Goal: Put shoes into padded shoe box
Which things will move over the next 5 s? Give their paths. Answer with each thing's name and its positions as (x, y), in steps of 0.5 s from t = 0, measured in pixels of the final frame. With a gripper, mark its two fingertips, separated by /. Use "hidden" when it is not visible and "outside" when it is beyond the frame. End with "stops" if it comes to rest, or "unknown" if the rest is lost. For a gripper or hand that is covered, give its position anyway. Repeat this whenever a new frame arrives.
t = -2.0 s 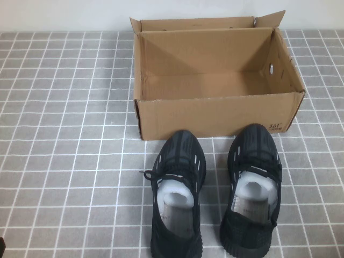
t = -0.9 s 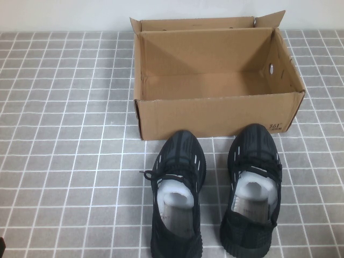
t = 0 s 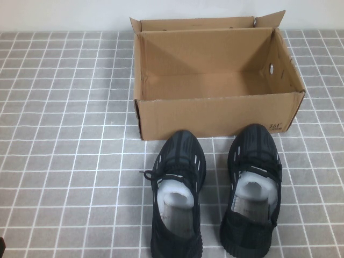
black knit sneaker: (252, 192) (252, 192) (252, 192) (252, 192) (252, 192) (252, 192) (252, 192) (263, 188) (211, 124) (197, 63) (195, 46)
robot's right gripper: outside outside outside outside (289, 148)/(302, 137) (262, 160)/(281, 133) (267, 156)/(267, 156) (285, 141)/(285, 141) (272, 54)/(273, 54) outside outside

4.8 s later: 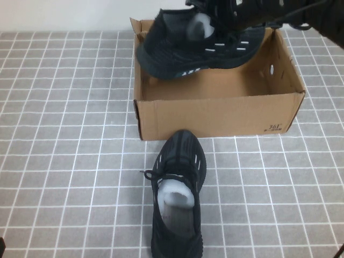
black knit sneaker: (197, 46) (192, 47) (188, 41) (177, 25) (194, 27) (195, 33) (193, 37) (204, 39) (206, 50) (205, 62) (203, 71)
robot's right gripper: outside outside outside outside outside outside outside outside outside outside (212, 6)/(212, 7)

